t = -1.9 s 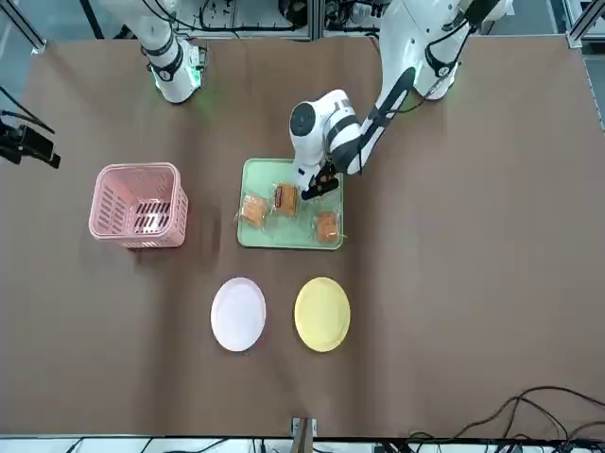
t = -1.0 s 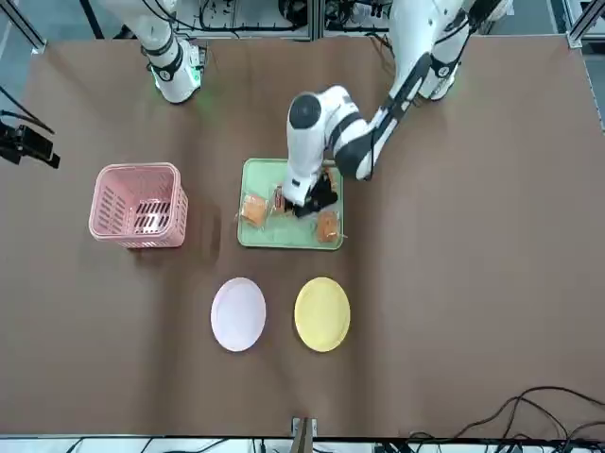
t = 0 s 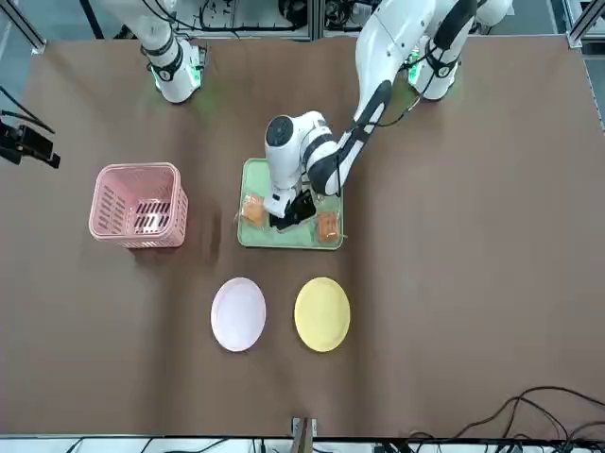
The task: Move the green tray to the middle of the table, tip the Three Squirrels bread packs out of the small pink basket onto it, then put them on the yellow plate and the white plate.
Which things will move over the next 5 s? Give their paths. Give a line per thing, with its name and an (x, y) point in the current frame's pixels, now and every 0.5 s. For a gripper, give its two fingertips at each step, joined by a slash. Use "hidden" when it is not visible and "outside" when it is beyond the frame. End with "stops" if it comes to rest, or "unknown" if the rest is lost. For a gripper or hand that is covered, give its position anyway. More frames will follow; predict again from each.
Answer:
right gripper: (294, 218)/(299, 216) (292, 216)/(297, 214) (289, 211)/(294, 210) (287, 203)/(291, 202) (284, 195)/(289, 194) (282, 189)/(287, 187) (281, 184)/(285, 183) (279, 180)/(284, 178) (282, 186)/(286, 184) (277, 177)/(282, 175) (268, 163)/(278, 160)

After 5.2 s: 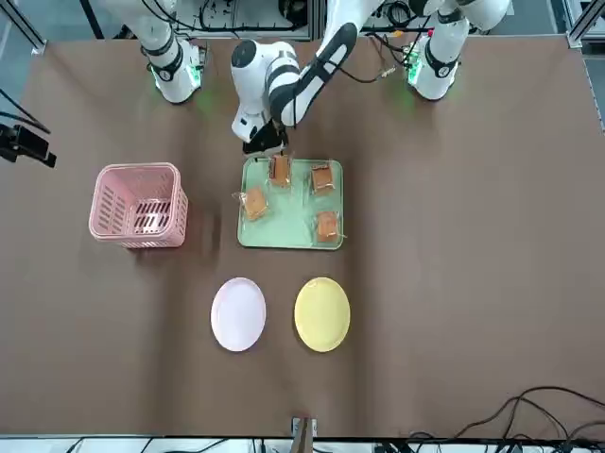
wrapped bread pack: (254, 203) (254, 203) (254, 203) (255, 205) (255, 208) (256, 213) (258, 218) stops
right gripper: (265, 160)/(278, 156) (256, 174)/(280, 173) (250, 181)/(276, 181) (249, 187)/(275, 188) (250, 196)/(276, 197) (251, 201)/(277, 202) (252, 205)/(279, 205) (254, 207)/(280, 206) (256, 199)/(282, 196) (259, 191)/(284, 187) (261, 184)/(285, 179)

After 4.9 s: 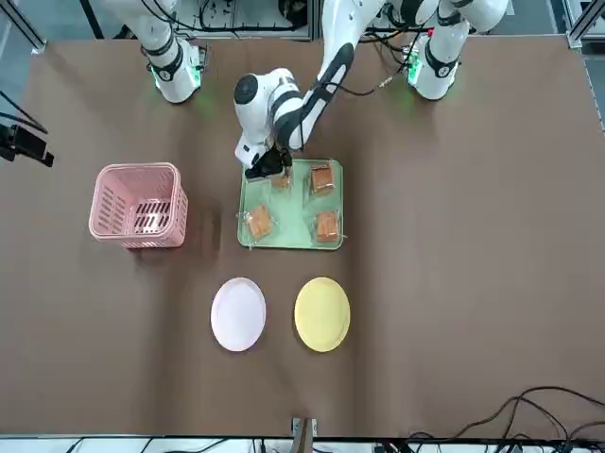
wrapped bread pack: (281, 173) (280, 174) (280, 175) (277, 175) (273, 176) (265, 177) (259, 177) (258, 175) stops
right gripper: (261, 185)/(285, 179) (262, 181)/(285, 177) (262, 182)/(282, 184) (262, 181)/(280, 183) (263, 179)/(278, 181) (257, 182)/(272, 184) (256, 186)/(273, 188) (263, 194)/(285, 194) (285, 213)/(312, 210) (381, 255)/(417, 253) (488, 254)/(536, 252)

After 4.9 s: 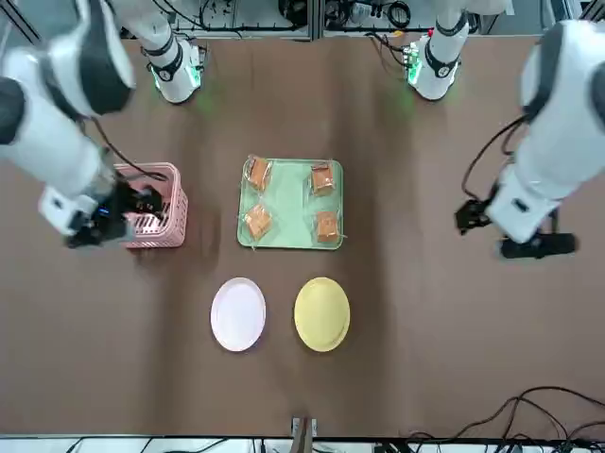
wrapped bread pack: (257, 222) (257, 222) (257, 222) (258, 222) (258, 223) (258, 223) (258, 223) (258, 226) (242, 255) (227, 288) (226, 305)
wrapped bread pack: (327, 226) (327, 226) (327, 226) (327, 226) (327, 226) (327, 226) (327, 226) (327, 226) hidden hidden (334, 245)
left gripper: (93, 249)/(130, 240) (179, 254)/(208, 242) (241, 246)/(263, 232) (250, 234)/(270, 219) (250, 232)/(270, 218) (250, 232)/(270, 219) (253, 229)/(267, 221) (251, 233)/(265, 225) (233, 260)/(247, 252) (216, 294)/(233, 285) (215, 311)/(231, 304)
right gripper: (486, 257)/(535, 255) (497, 245)/(540, 241) (467, 240)/(503, 235) (389, 249)/(417, 242) (345, 258)/(369, 247) (340, 260)/(363, 250) (324, 241)/(347, 233) (322, 237)/(345, 231) (322, 237)/(340, 233) (323, 239)/(338, 235) (329, 247)/(343, 243)

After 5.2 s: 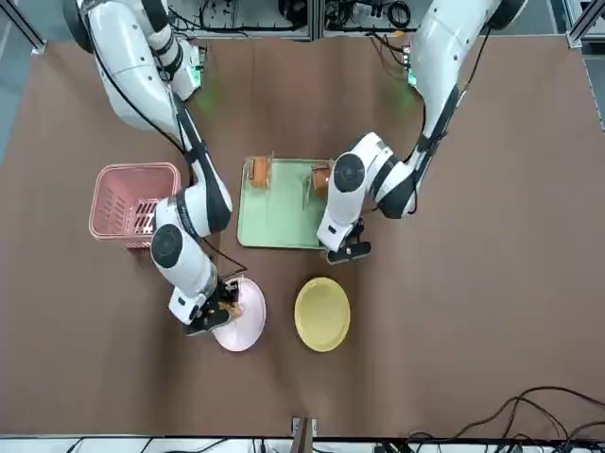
wrapped bread pack: (259, 171) (259, 171) (259, 171) (259, 171) (259, 171) (259, 172) (259, 173) (259, 175) (259, 176) (259, 176) (261, 193)
wrapped bread pack: (334, 245) (337, 275) (333, 300) (328, 317) (326, 324) stops
left gripper: (217, 313)/(233, 306) (225, 312)/(240, 306) (217, 313)/(241, 303) (213, 264)/(240, 257) (228, 203)/(255, 201) (240, 182)/(266, 181) (245, 177)/(268, 176) (246, 180)/(268, 180) (251, 181)/(266, 180) (251, 181)/(266, 180) (251, 196)/(266, 196)
right gripper: (333, 252)/(347, 247) (336, 278)/(351, 273) (332, 301)/(347, 296) (326, 315)/(341, 310) (324, 320)/(343, 314) (319, 304)/(344, 296) (314, 260)/(339, 254) (310, 204)/(335, 204) (310, 186)/(333, 187) (314, 186)/(328, 187) (315, 191)/(329, 192)

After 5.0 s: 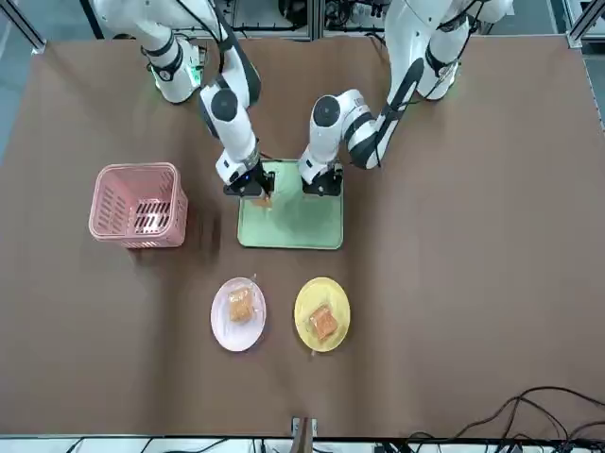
wrapped bread pack: (261, 193) (247, 239) (239, 276) (238, 296) (238, 302) stops
wrapped bread pack: hidden hidden (331, 251) (330, 271) (329, 295) (327, 312) (330, 320) stops
left gripper: (251, 196)/(266, 196) (232, 239)/(249, 239) (224, 277)/(241, 278) (224, 298)/(241, 299) (225, 305)/(242, 305) (227, 308)/(243, 306) (226, 309)/(244, 307) (221, 311)/(248, 307) (202, 304)/(230, 300) (110, 266)/(145, 264) (19, 227)/(59, 227)
right gripper: (315, 191)/(329, 192) (323, 203)/(338, 202) (331, 236)/(347, 232) (334, 277)/(350, 268) (332, 300)/(346, 290) (328, 314)/(341, 306) (330, 319)/(343, 311) (328, 320)/(343, 311) stops

